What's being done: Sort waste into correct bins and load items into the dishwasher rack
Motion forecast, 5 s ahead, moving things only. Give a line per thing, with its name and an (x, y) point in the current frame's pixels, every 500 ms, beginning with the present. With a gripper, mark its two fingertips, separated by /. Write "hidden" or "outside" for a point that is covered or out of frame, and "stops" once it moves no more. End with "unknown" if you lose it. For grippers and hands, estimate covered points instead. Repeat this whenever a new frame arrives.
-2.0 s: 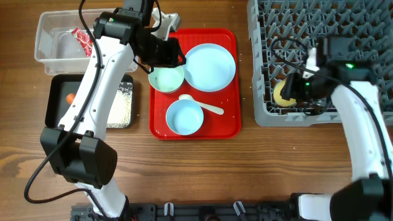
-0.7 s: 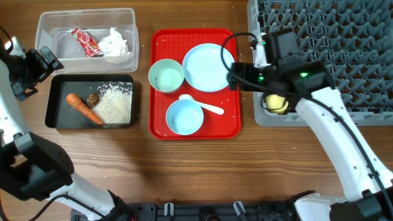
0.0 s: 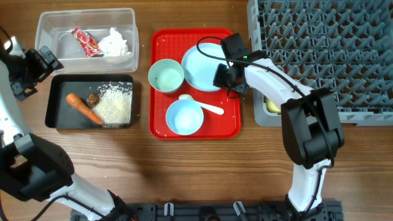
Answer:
light blue plate: (208, 67) (196, 63) (192, 39) (302, 16) (325, 23) (328, 29) (324, 31) stops
pale green bowl: (166, 76) (166, 90) (166, 90) (166, 90) (166, 90) (166, 90) (166, 90) (166, 90) (166, 90) hidden hidden
robot's right gripper: (217, 83)/(227, 87) (219, 72)/(219, 72) (220, 45)/(220, 45) (345, 14)/(345, 14) (383, 11)/(383, 11) (362, 17)/(363, 17) (333, 19)/(369, 13) (300, 21)/(335, 25) (176, 73)/(195, 71) (183, 85)/(183, 85) (234, 26)/(234, 26)

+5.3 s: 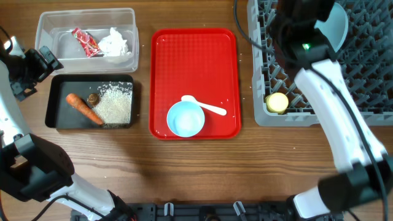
pale green bowl: hidden (320, 7) (313, 12) (310, 9) (308, 7) (306, 3) (305, 2) hidden hidden (302, 1) (300, 3)
robot's right gripper: outside outside (323, 0)/(323, 0) (323, 3)/(323, 3) (310, 7)/(317, 3) (294, 13)/outside (293, 1)/outside (236, 41)/(259, 45) outside/(307, 17) (309, 3)/(320, 19) (313, 12)/(314, 13)

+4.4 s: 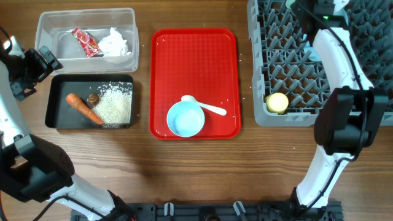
pale green bowl: (302, 1) (301, 3) (299, 5) (296, 7) (302, 6) (312, 9) (307, 23) (297, 35) (286, 47) stops
robot's right gripper: (303, 1)/(316, 19) (313, 12)/(314, 12) (310, 11)/(315, 17) (305, 18)/(308, 22) (317, 7)/(317, 7) (322, 9)/(323, 9) (313, 15)/(313, 14) (287, 24)/(303, 12) (273, 21)/(294, 5) (191, 70)/(215, 51) (182, 104)/(198, 98)

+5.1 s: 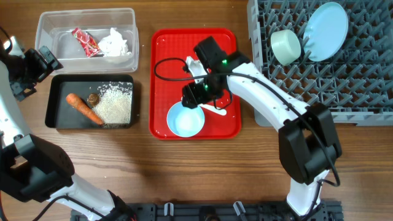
light blue bowl: (185, 118) (181, 116) (230, 98) (283, 80) (318, 68) (317, 68) (317, 70) (320, 72) (318, 72) (307, 74) hidden
robot's right gripper: (184, 106)/(199, 100) (197, 112)/(197, 112) (251, 72)/(251, 72) (352, 71)/(352, 71) (325, 70)/(325, 70) (322, 68)/(323, 68) (324, 67)/(325, 67) (325, 68)/(325, 68) (323, 67)/(323, 67) (304, 73)/(309, 70) (281, 85)/(303, 70)

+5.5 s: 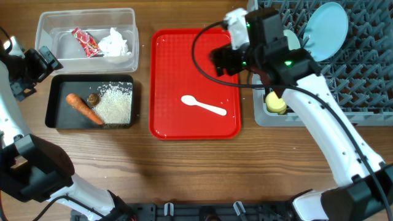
white plastic spoon: (203, 105) (203, 105) (203, 106) (201, 108) hidden hidden (207, 95) (209, 94) (206, 103) (202, 113) (201, 116)
robot's right gripper: (208, 57)/(235, 44) (184, 100)/(200, 90) (186, 106)/(198, 98) (181, 107)/(181, 106) (181, 112)/(196, 113) (182, 106)/(198, 109) (181, 79)/(198, 78) (193, 85)/(206, 77) (187, 92)/(190, 90) (186, 101)/(205, 91) (184, 115)/(192, 106)

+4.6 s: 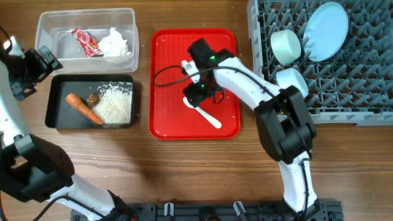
white plastic spoon: (202, 113) (201, 117) (211, 112) (281, 69) (312, 89) (336, 107) (336, 111) stops
robot's right gripper: (190, 104)/(207, 92) (185, 113)/(191, 107) (196, 105)/(202, 99) (270, 42)/(280, 41) (342, 67)/(350, 73) (347, 85)/(360, 110) (344, 53)/(375, 69) (316, 109)/(360, 104) (285, 107)/(323, 96) (270, 118)/(303, 109) (270, 119)/(302, 109)

